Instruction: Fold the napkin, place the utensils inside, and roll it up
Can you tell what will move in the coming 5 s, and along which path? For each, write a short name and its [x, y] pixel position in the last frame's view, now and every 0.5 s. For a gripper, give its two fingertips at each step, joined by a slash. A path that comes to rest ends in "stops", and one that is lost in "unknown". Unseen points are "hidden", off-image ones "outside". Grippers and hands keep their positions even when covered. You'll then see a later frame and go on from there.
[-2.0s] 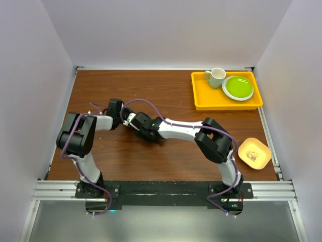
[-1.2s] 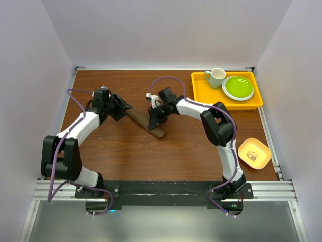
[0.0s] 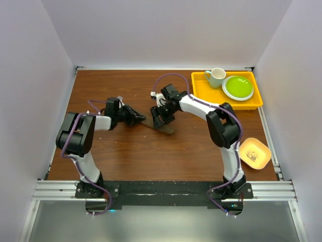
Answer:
robot's left gripper: [144, 118]/[144, 117] [143, 119]/[144, 118] [142, 121]/[143, 119] [130, 117]/[133, 112] [144, 113]/[146, 110] [147, 116]/[149, 113] [147, 115]/[149, 113] [147, 116]/[149, 114] [145, 116]/[147, 114] [141, 112]/[144, 108] [129, 107]/[133, 103]
robot's right gripper: [154, 129]/[162, 126] [152, 133]/[159, 121] [153, 129]/[157, 121] [153, 124]/[154, 124] [154, 127]/[154, 127] [153, 128]/[156, 129] [159, 124]/[167, 121] [153, 133]/[161, 119] [155, 131]/[161, 120] [155, 128]/[156, 126] [153, 128]/[155, 128]

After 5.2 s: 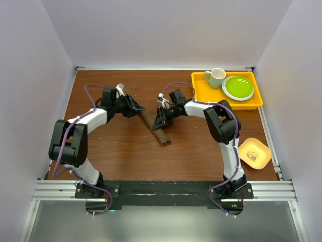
robot's left gripper: [140, 112]/[144, 109] [152, 116]/[154, 113] [153, 116]/[154, 114] [153, 116]/[154, 114] [152, 115]/[154, 113] [139, 102]/[141, 99] [151, 107]/[153, 104] [152, 117]/[154, 115] stops
robot's right gripper: [153, 130]/[155, 131] [154, 130]/[156, 131] [157, 127]/[165, 126] [153, 135]/[162, 125] [158, 130]/[160, 127] [158, 129]/[160, 128] [153, 130]/[155, 131] [154, 130]/[156, 131] [157, 127]/[163, 127] [157, 129]/[159, 129] [159, 134]/[160, 134]

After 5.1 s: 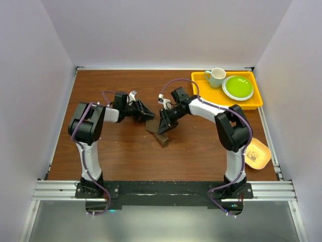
rolled brown napkin: [155, 128] [155, 128] [155, 127] [154, 126] [154, 125] [154, 125] [154, 125] [155, 126] [165, 130] [181, 137] [199, 146]
robot's left gripper: [153, 117]/[154, 115] [153, 114]/[155, 112] [151, 106]/[153, 103] [147, 105]/[148, 102] [140, 90]/[143, 87] [130, 97]/[133, 93] [132, 102]/[135, 98] [134, 103]/[137, 99] [134, 105]/[137, 101] [135, 110]/[138, 106] [135, 110]/[138, 107]
robot's right gripper: [158, 134]/[160, 133] [161, 142]/[162, 142] [152, 125]/[154, 125] [153, 130]/[156, 130] [155, 121]/[165, 116] [154, 123]/[165, 114] [150, 129]/[161, 118] [150, 130]/[158, 123] [153, 128]/[159, 124] [185, 143]/[191, 141] [194, 147]/[202, 145]

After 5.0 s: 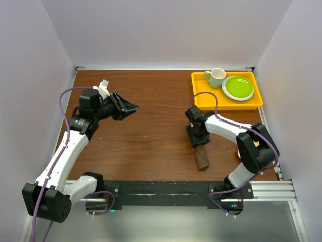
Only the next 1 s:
robot's right gripper: [194, 147]/[202, 145] [192, 148]/[206, 144] [184, 120]/[203, 115]

